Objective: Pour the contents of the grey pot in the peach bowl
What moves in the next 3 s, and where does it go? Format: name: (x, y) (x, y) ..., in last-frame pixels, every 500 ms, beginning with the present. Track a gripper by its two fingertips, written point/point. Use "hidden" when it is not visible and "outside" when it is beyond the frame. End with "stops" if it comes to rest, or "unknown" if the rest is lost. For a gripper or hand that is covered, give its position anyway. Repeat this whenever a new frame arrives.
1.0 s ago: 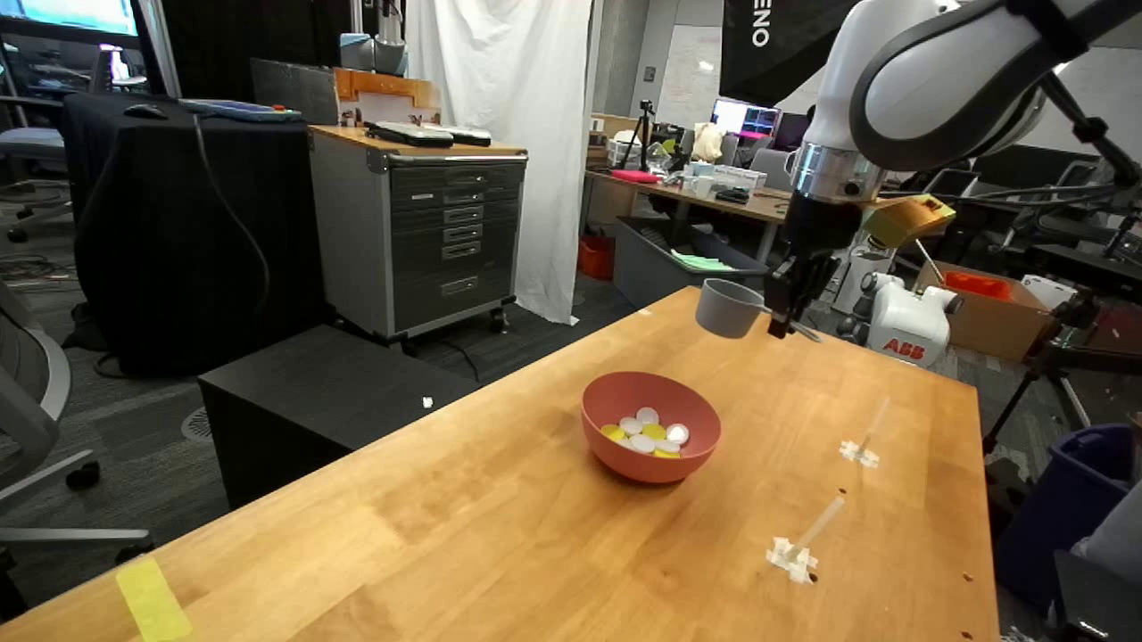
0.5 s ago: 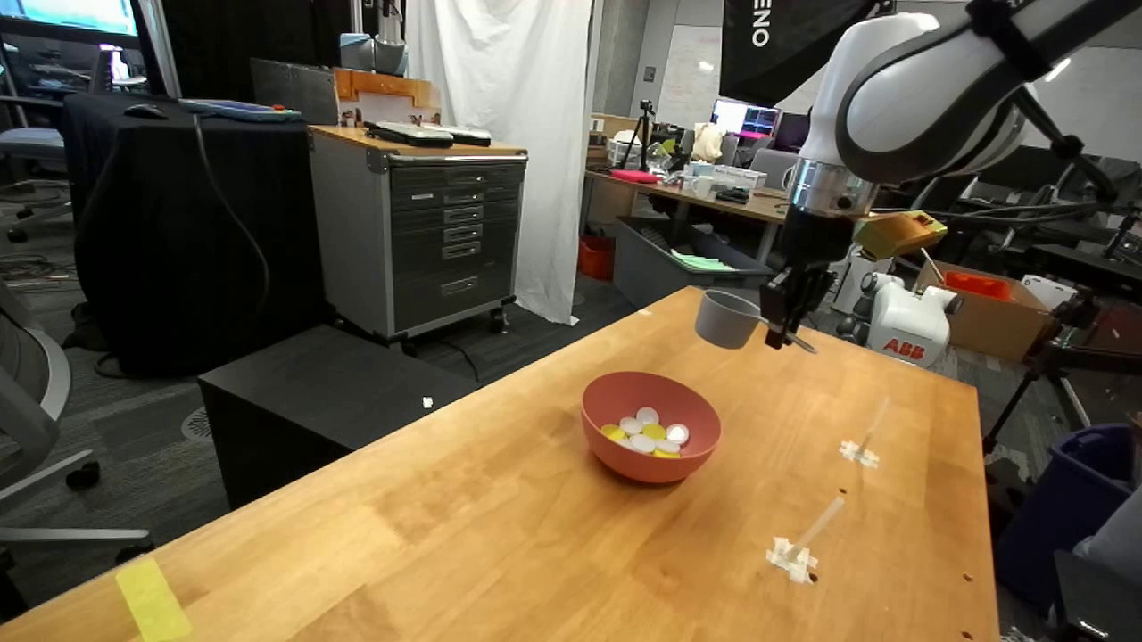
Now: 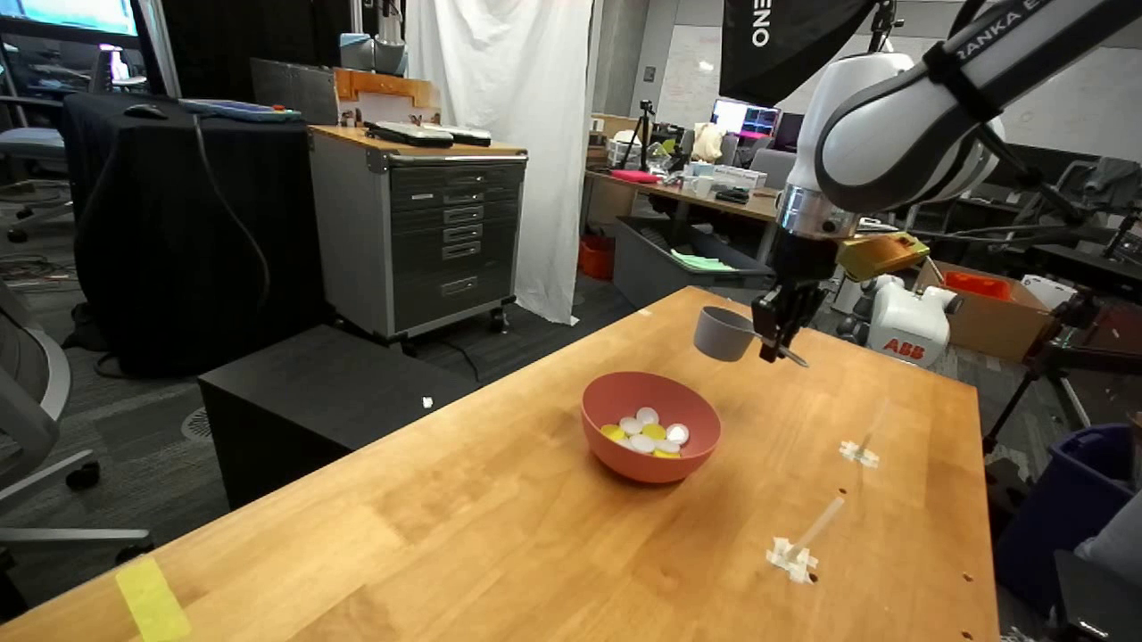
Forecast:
grey pot with handle: (730, 335) (726, 350) (723, 364) (719, 378) stops
gripper: (777, 357)/(769, 360) (769, 383)/(761, 387) (767, 398)/(759, 403) (773, 394)/(756, 405) (777, 379)/(749, 396) (796, 338)/(763, 356) (835, 350)/(805, 373)

